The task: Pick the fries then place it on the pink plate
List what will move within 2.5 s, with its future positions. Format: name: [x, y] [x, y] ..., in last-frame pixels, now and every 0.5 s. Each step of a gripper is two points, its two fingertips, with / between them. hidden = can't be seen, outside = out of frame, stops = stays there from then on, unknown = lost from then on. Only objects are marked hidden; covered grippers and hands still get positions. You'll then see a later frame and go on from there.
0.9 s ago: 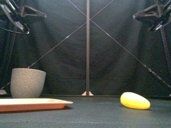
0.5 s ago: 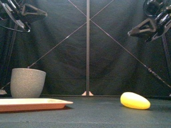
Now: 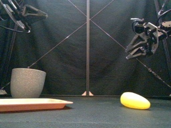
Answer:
left gripper: [47, 16]/[47, 17] [47, 16]/[47, 17] [47, 18]/[47, 19] [48, 20]/[47, 22] [48, 24]/[47, 25] [47, 26]/[47, 28]
right gripper: [126, 52]/[127, 58] [130, 58]/[134, 69] [136, 71]/[142, 78] [136, 82]/[145, 86] [131, 91]/[142, 93] [127, 98]/[141, 99]

